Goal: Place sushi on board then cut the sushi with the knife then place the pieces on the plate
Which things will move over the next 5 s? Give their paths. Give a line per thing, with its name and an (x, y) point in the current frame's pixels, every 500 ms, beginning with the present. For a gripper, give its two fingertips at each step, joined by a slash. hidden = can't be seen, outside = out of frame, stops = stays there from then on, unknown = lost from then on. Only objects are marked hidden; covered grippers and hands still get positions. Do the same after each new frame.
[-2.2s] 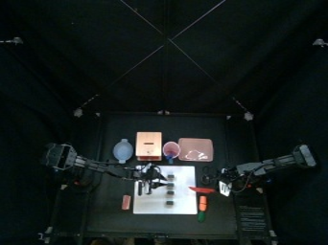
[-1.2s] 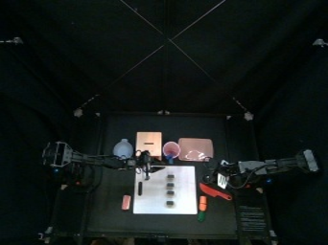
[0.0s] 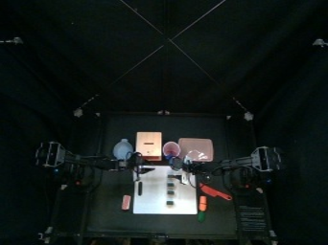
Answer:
dark green sushi piece: (171, 177) (172, 175) (173, 174) (180, 164) (186, 152) stops
dark green sushi piece: (170, 185) (170, 185) (170, 185) (170, 185) (170, 185) (170, 185) (170, 185) (170, 185) (170, 185) (171, 184) (180, 172)
right gripper: (172, 178)/(172, 174) (172, 177)/(172, 173) (172, 176)/(172, 172) (178, 165)/(179, 161) (184, 154)/(187, 150) (183, 153)/(187, 149) (179, 165)/(182, 160) (175, 180)/(175, 175) (172, 187)/(171, 182) (171, 186)/(171, 182) (178, 174)/(179, 170)

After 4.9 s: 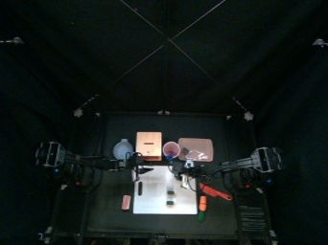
dark green sushi piece: (177, 176) (191, 155) (192, 149) stops
dark green sushi piece: (170, 193) (170, 193) (170, 193) (170, 193) (170, 193) (170, 193) (170, 193) (175, 184) (181, 175) (187, 167) (193, 158)
right gripper: (176, 179)/(176, 174) (189, 156)/(192, 153) (190, 151)/(194, 147) (187, 155)/(192, 150) (179, 174)/(180, 168) (172, 189)/(172, 183) (170, 196)/(169, 190) (174, 187)/(174, 182) (179, 177)/(180, 173) (184, 169)/(186, 165) (190, 161)/(193, 156)

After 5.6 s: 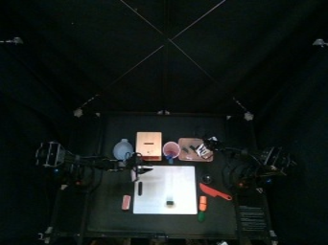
dark green sushi piece: (170, 204) (170, 204) (170, 204) (170, 203) (172, 202) (174, 201) (180, 184) hidden hidden hidden hidden
right gripper: (197, 151)/(202, 146) (188, 166)/(191, 159) (177, 191)/(176, 184) (172, 201)/(170, 195) (172, 202)/(171, 197) (173, 203)/(172, 198) (187, 173)/(188, 169) (200, 153)/(203, 149) (204, 150)/(207, 146) stops

